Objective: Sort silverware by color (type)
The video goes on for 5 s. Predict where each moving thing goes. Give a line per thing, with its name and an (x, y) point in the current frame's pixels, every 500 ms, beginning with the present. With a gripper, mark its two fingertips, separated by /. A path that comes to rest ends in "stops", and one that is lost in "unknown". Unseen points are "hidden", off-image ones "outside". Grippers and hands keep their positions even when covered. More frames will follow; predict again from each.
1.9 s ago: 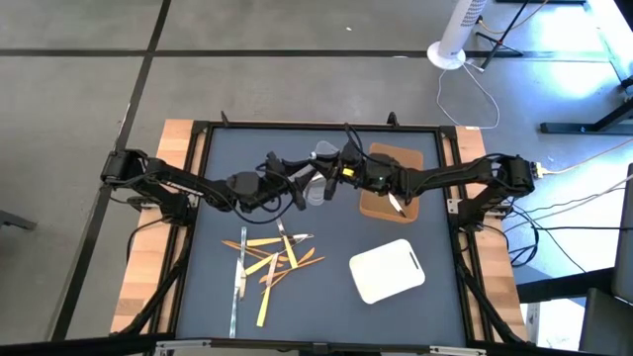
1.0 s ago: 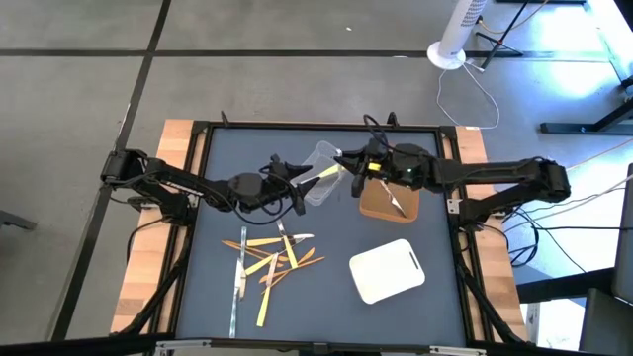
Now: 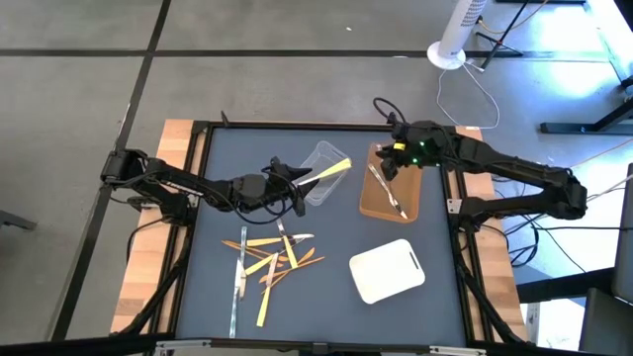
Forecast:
silver table knife: (385, 171) (386, 174) (386, 176) (384, 179) (384, 182) (383, 183) (383, 183) (386, 188) stops
robot's right gripper: (378, 153)/(379, 151) (381, 160)/(382, 159) (377, 168)/(378, 167) (373, 172)/(375, 171) (374, 176)/(375, 175) (372, 175)/(373, 174) (372, 175)/(373, 174) (370, 177)/(375, 173) (368, 178)/(376, 172) (368, 177)/(376, 170) (374, 172)/(382, 165)

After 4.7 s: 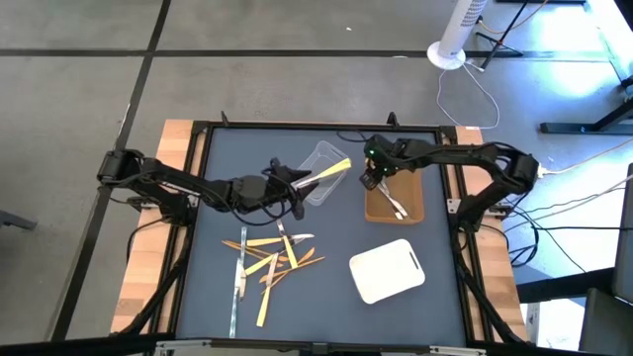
silver table knife: (242, 262) (242, 262) (242, 262) (242, 262) (242, 262) (242, 262) (242, 262) (241, 263) (238, 264) (242, 261) (257, 255)
robot's left gripper: (312, 173)/(318, 183) (311, 184)/(317, 193) (275, 215)/(282, 221) (247, 225)/(257, 229) (238, 229)/(249, 232) (240, 232)/(251, 234) (242, 233)/(251, 234) (245, 233)/(248, 234) (245, 233)/(248, 233) (246, 233)/(249, 234) (261, 223)/(264, 224)
robot's right gripper: (370, 175)/(378, 168) (376, 168)/(384, 161) (370, 177)/(378, 169) (358, 199)/(364, 188) (356, 209)/(360, 197) stops

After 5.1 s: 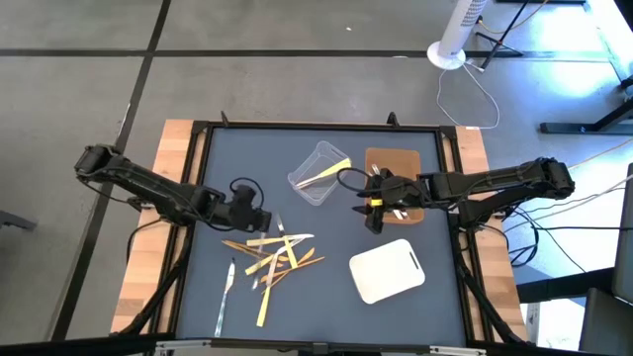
silver table knife: (260, 253) (287, 212) (304, 207) (310, 210) (316, 213) (319, 215) (319, 215) (320, 214) (322, 211) (324, 208) (326, 205)
robot's left gripper: (269, 218)/(271, 218) (284, 184)/(286, 185) (297, 179)/(299, 180) (309, 185)/(311, 186) (313, 187)/(314, 188) stops
robot's right gripper: (354, 208)/(358, 196) (342, 202)/(345, 191) (318, 203)/(322, 191) (310, 203)/(315, 192) (311, 200)/(316, 188) (311, 199)/(316, 188) (311, 198)/(316, 187) (308, 200)/(313, 189) (309, 198)/(312, 192) stops

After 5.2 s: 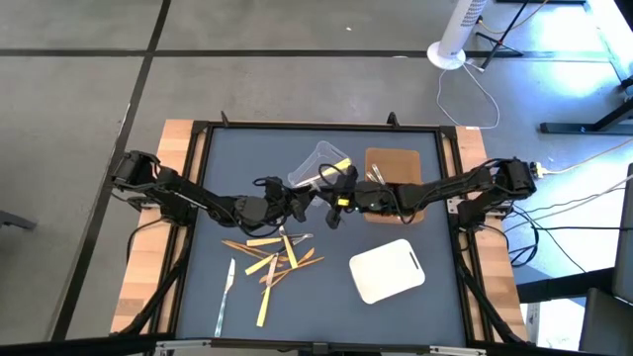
silver table knife: (327, 204) (353, 186) (378, 168) (386, 172) (392, 181) (394, 183) (394, 184) (395, 186) stops
robot's right gripper: (315, 191)/(316, 190) (333, 176)/(333, 175) (364, 154)/(364, 153) (373, 155)/(374, 154) (380, 167)/(381, 166) stops

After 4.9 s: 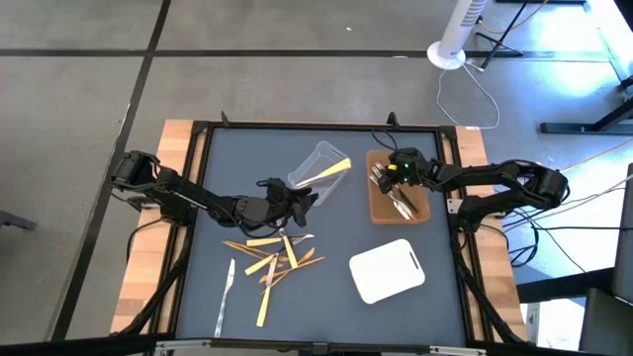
robot's left gripper: (313, 190)/(318, 195) (326, 206)/(328, 216) (333, 222)/(331, 235) (316, 240)/(312, 252) (306, 251)/(300, 261) (295, 251)/(289, 260) (296, 250)/(289, 259) (295, 250)/(288, 258) (296, 251)/(290, 259) stops

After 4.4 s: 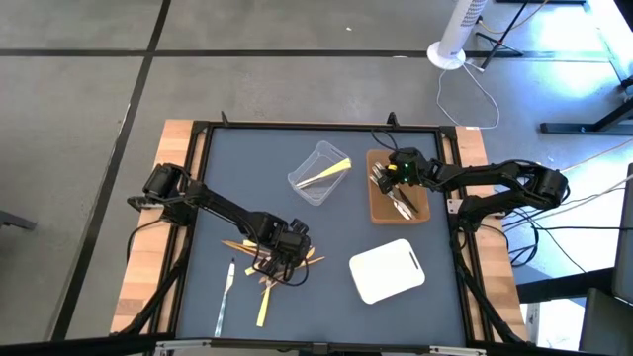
yellow-handled knife: (281, 247) (287, 247) (293, 246) (301, 241) (315, 220) (326, 201) (324, 190) (321, 180) (319, 171) stops
robot's left gripper: (295, 253)/(292, 256) (296, 253)/(294, 255) (305, 253)/(303, 256) (323, 244)/(322, 248) (341, 222)/(341, 226) (350, 194)/(350, 198) (352, 174)/(353, 178) (344, 157)/(345, 161) (333, 163)/(334, 167) (332, 167)/(333, 171) (329, 163)/(330, 166)
robot's right gripper: (382, 170)/(385, 168) (382, 170)/(385, 168) (382, 170)/(385, 168) (382, 170)/(385, 168) (380, 168)/(383, 166) (378, 162)/(382, 159) (370, 162)/(373, 159) (362, 174)/(365, 170) (358, 181)/(360, 177) (353, 184)/(355, 180) (353, 184)/(355, 180)

